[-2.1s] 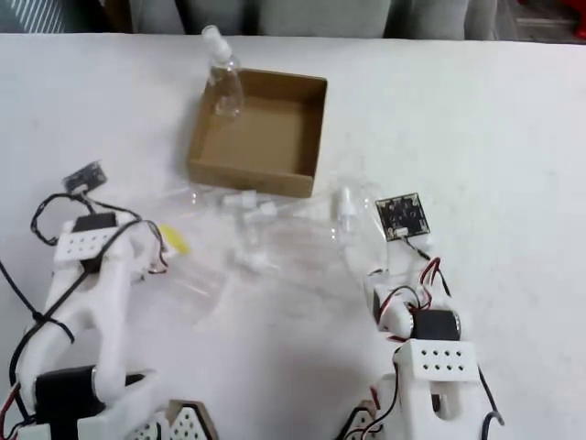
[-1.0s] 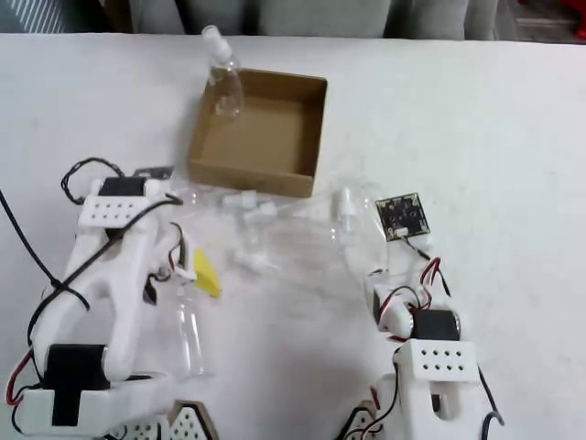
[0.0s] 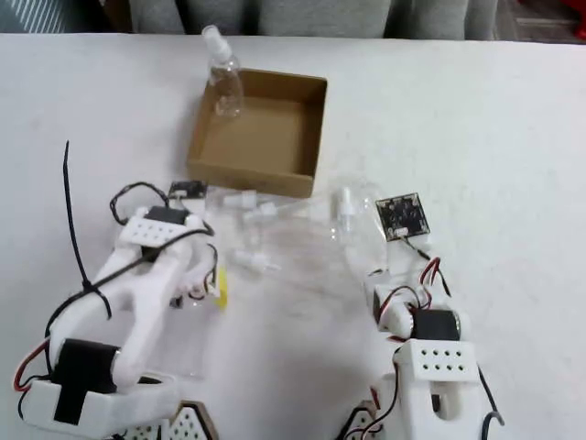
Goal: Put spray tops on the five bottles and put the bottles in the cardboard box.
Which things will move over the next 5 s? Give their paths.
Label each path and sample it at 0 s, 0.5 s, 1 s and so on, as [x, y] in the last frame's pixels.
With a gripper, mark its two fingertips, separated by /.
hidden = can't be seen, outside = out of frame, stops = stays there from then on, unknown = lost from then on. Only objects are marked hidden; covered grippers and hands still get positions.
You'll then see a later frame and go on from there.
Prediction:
clear plastic bottle: [189, 332] [186, 297] [193, 287] [195, 287] stops
left gripper: [223, 309]/[178, 307] [217, 270]/[176, 271] [227, 263]/[173, 268] [229, 260]/[168, 263] [230, 267]/[169, 266] [232, 271]/[173, 267] [235, 274]/[176, 269] [236, 277]/[179, 270] [236, 277]/[181, 270] [237, 274]/[183, 268] [237, 278]/[184, 265]

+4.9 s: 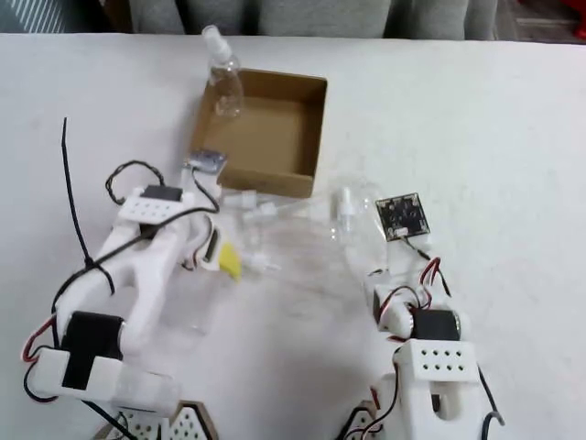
clear plastic bottle: [199, 290] [197, 290] [38, 312] hidden hidden hidden hidden hidden hidden hidden hidden
left gripper: [237, 280]/[185, 268] [238, 269]/[182, 257] [211, 248]/[195, 248] [171, 229]/[157, 231] [70, 261]/[56, 264] outside outside outside outside outside outside

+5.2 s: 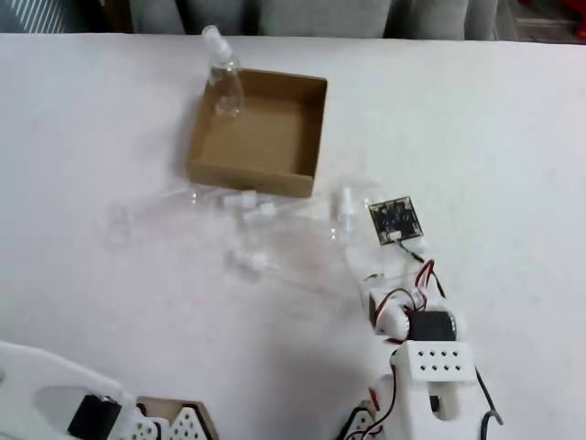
left gripper: outside outside outside outside outside outside outside outside outside [133, 187]/[113, 180] [164, 204]/[134, 197]

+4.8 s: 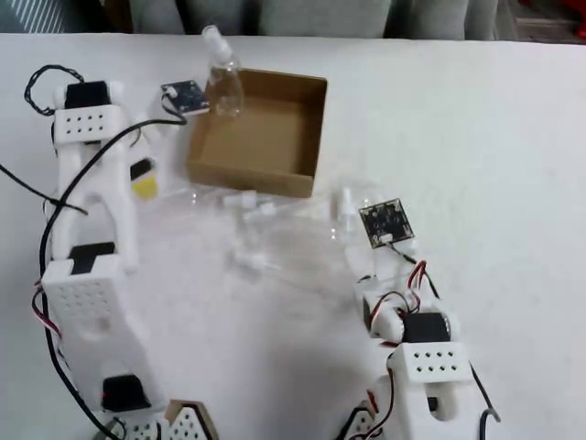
clear plastic bottle: [157, 211] [157, 211] [157, 213] [157, 216] [150, 222] [110, 239] [108, 253] [128, 261] [114, 259] stops
left gripper: [150, 198]/[128, 193] [184, 213]/[142, 202] [190, 216]/[149, 207] [196, 220]/[156, 212] [192, 224]/[152, 218] [149, 231]/[105, 226] [141, 227]/[99, 225] [168, 226]/[115, 233] [162, 236]/[99, 229] [160, 244]/[92, 234] [156, 248]/[95, 237]

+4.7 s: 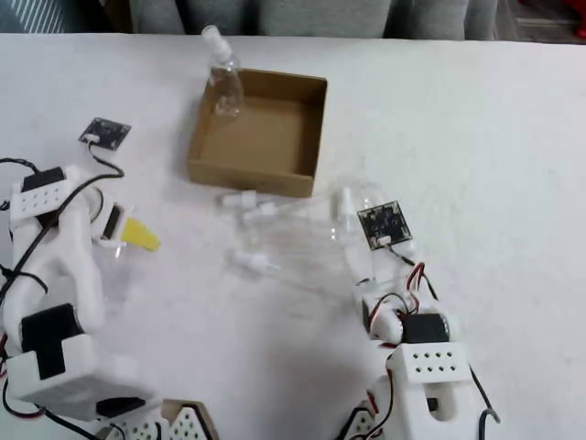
clear plastic bottle: [113, 263] [111, 261] [108, 259] [134, 244] [161, 218] [184, 195] [208, 197] [213, 204] [219, 217] [226, 213] [232, 209]
left gripper: [159, 247]/[90, 236] [154, 248]/[98, 238] [149, 248]/[106, 239] [168, 217]/[129, 210] [180, 177]/[140, 178] [195, 154]/[150, 163] [230, 163]/[185, 165] [244, 176]/[198, 173] [240, 188]/[200, 184] [217, 202]/[190, 199] [195, 216]/[179, 215]
right gripper: [358, 282]/[367, 279] [358, 282]/[367, 279] [358, 282]/[367, 279] [358, 282]/[367, 279] [345, 274]/[354, 269] [277, 273]/[283, 266] [206, 282]/[212, 273] [214, 260]/[220, 252] [226, 254]/[232, 246] [235, 260]/[241, 253] [244, 265]/[250, 260]

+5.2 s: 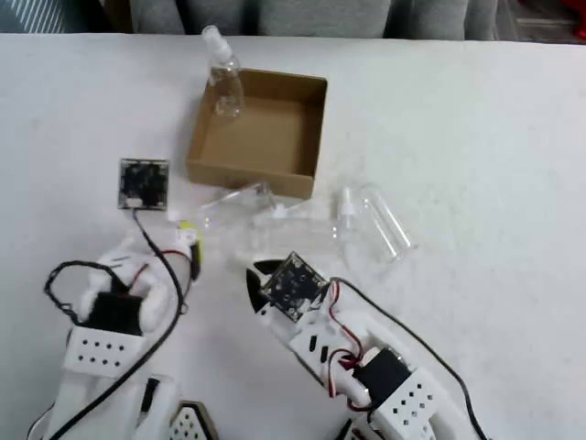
clear plastic bottle: hidden hidden hidden hidden hidden [28, 354] [41, 333] [108, 221] [81, 285] [84, 276] [88, 267]
left gripper: [186, 222]/[175, 221] [197, 213]/[188, 212] [208, 204]/[200, 203] [214, 199]/[208, 198] [215, 200]/[210, 199] [217, 201]/[212, 200] [218, 201]/[212, 200] [218, 202]/[212, 201] [214, 209]/[209, 207] [156, 203]/[147, 203] [97, 197]/[85, 199]
right gripper: [247, 268]/[254, 263] [239, 256]/[245, 249] [230, 244]/[236, 236] [226, 237]/[231, 229] [227, 239]/[233, 232] [229, 240]/[234, 233] [229, 240]/[234, 233] [229, 241]/[234, 234] [224, 246]/[230, 238] [236, 241]/[244, 234] [248, 236]/[259, 231]

